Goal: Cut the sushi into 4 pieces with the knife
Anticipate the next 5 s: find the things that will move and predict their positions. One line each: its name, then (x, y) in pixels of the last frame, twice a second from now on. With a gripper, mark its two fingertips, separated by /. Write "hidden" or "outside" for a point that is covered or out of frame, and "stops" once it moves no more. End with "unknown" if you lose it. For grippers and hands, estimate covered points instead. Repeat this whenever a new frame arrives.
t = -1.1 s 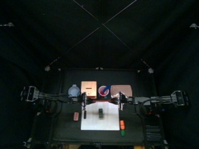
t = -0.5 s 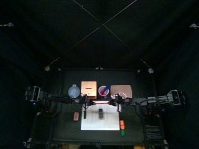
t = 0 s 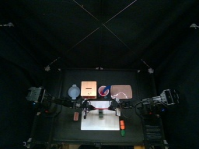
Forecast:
red knife: (100, 109) (100, 109) (100, 109) (100, 109) (100, 109) (100, 109) (100, 109) (100, 108) (101, 110) (101, 112) (101, 113)
robot's left gripper: (95, 108)/(95, 109) (95, 109)/(95, 110) (95, 109)/(95, 109) (95, 109)/(95, 109) (95, 110)/(95, 111) (95, 111)/(95, 112) (95, 110)/(95, 110) (96, 107)/(96, 107) (95, 111)/(95, 112) (95, 113)/(95, 114) (95, 114)/(95, 114)

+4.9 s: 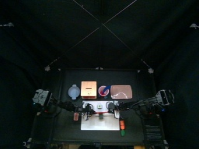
red knife: (101, 113) (101, 114) (101, 114) (101, 113) (101, 111) (101, 110) (101, 114) (102, 116) stops
sushi piece: (101, 114) (101, 113) (101, 113) (101, 112) (101, 110) stops
robot's right gripper: (110, 112)/(110, 111) (110, 113)/(110, 112) (110, 113)/(110, 113) (110, 113)/(110, 113) (110, 111)/(110, 110) (109, 111)/(109, 110) (110, 114)/(110, 114) (110, 115)/(110, 115) (111, 115)/(111, 115) (110, 116)/(110, 115) (110, 114)/(110, 114)

